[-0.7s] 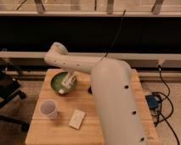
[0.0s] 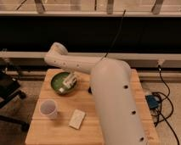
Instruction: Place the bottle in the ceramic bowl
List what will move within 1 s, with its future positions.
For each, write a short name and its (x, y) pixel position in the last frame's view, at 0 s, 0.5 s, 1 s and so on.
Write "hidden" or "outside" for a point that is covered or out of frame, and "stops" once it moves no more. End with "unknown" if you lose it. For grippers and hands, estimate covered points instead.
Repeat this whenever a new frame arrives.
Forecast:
small white bottle: (69, 81) (63, 77) (63, 77)

